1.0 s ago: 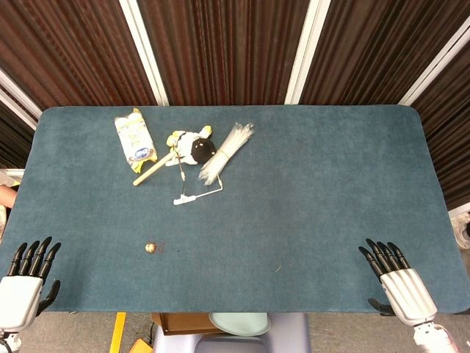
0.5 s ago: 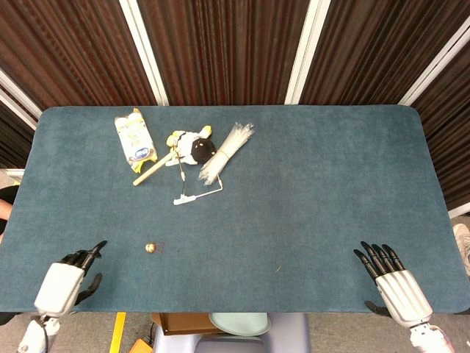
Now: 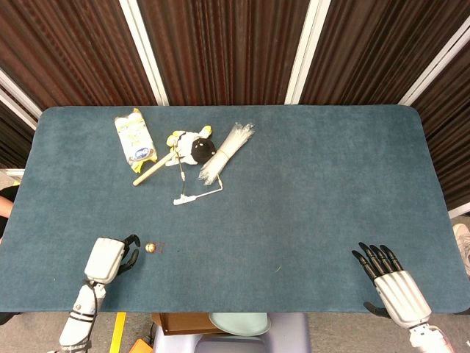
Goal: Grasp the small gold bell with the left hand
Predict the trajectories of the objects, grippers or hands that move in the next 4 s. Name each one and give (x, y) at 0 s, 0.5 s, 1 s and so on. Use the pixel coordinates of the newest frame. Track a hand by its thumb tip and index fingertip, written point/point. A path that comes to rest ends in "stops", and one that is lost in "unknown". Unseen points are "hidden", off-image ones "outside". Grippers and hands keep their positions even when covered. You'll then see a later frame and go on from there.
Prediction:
small gold bell: (151, 248) (151, 248) (151, 248) (151, 248) (152, 246) (144, 237) (151, 240) (151, 242) (149, 244)
left hand: (137, 251)/(139, 245) (147, 248)/(149, 243) (148, 248)/(150, 243) (148, 249)/(150, 244) (148, 247)/(150, 243) (142, 238)/(144, 234) (147, 240)/(149, 236) (147, 242)/(148, 238) (146, 245)/(151, 235)

